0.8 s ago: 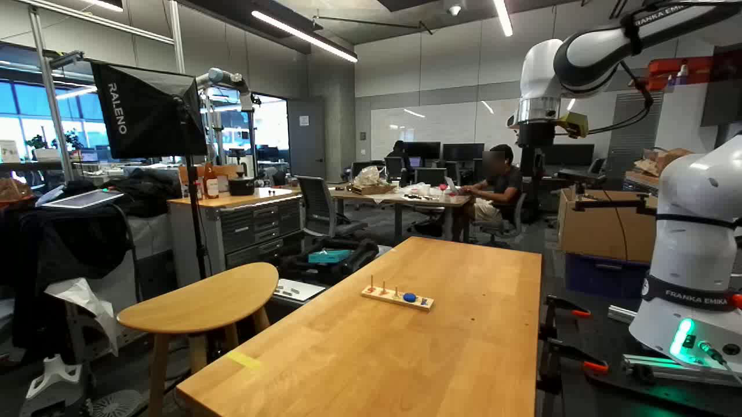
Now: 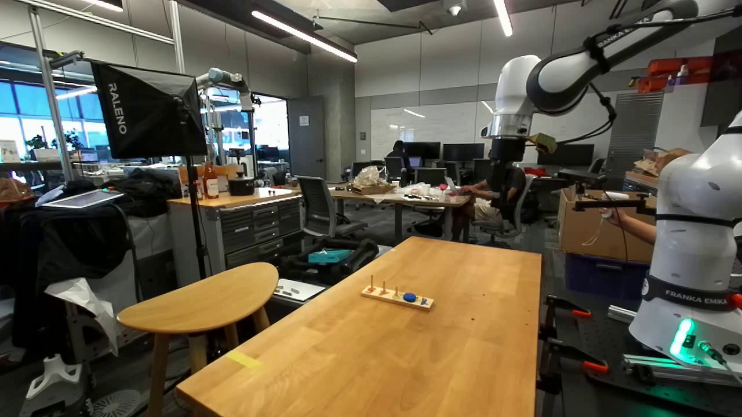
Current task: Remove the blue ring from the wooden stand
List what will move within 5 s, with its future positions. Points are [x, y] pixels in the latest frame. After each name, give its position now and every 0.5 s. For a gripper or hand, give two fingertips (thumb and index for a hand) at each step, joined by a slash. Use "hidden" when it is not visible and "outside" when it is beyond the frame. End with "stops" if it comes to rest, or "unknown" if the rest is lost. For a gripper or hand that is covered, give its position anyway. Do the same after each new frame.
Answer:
white VR controller: [616, 202] [587, 213] [573, 220] [575, 229] [578, 236] [577, 241] [581, 236] [586, 232] [591, 230] [599, 232] [598, 235]
human hand: [611, 210]/[604, 214] [585, 217]/[576, 221] [570, 223]/[561, 227] [573, 232]/[564, 235] [575, 239]/[567, 241] [574, 243]/[566, 244] [577, 236]/[569, 238] [583, 233]/[574, 236] [588, 230]/[579, 235] [596, 231]/[585, 237] [593, 235]/[584, 240]
gripper: [502, 204]/[496, 207] [466, 228]/[458, 234] [429, 253]/[422, 263] [406, 274]/[398, 286] [409, 281]/[400, 294] [413, 289]/[403, 303] [410, 293]/[401, 304] [403, 299]/[400, 302] [406, 297]/[400, 302] [408, 289]/[395, 299] [416, 293]/[403, 305]

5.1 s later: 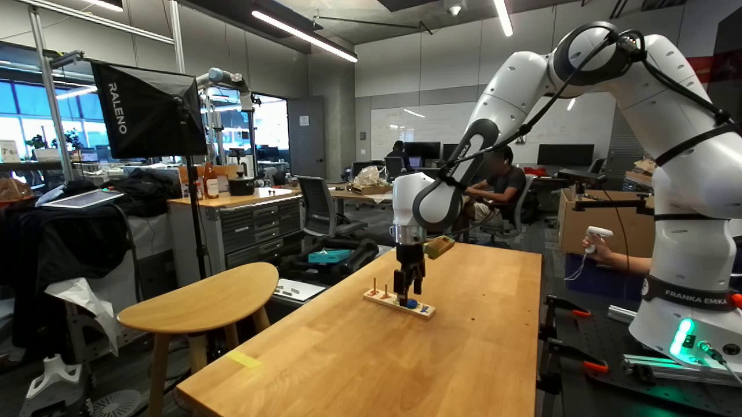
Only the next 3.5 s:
blue ring: [410, 303] [410, 303] [410, 303] [410, 304] [410, 305] [414, 304] [421, 303] [428, 301]
white VR controller: [597, 236] [592, 239] [590, 241] [589, 243] [593, 232] [598, 224] [604, 221] [609, 218]
human hand: [592, 236]/[583, 241] [588, 238]/[578, 242] [586, 240]/[577, 246] [585, 242]/[577, 247] [587, 232]/[579, 237] [593, 223]/[585, 227] [601, 218]/[592, 221] [608, 213]/[599, 216]
gripper: [417, 294]/[405, 306] [416, 293]/[403, 305] [416, 295]/[403, 307] [415, 300]/[405, 310] [413, 303]/[407, 309] [407, 292]/[401, 297] [421, 281]/[415, 285] [436, 286]/[426, 294]

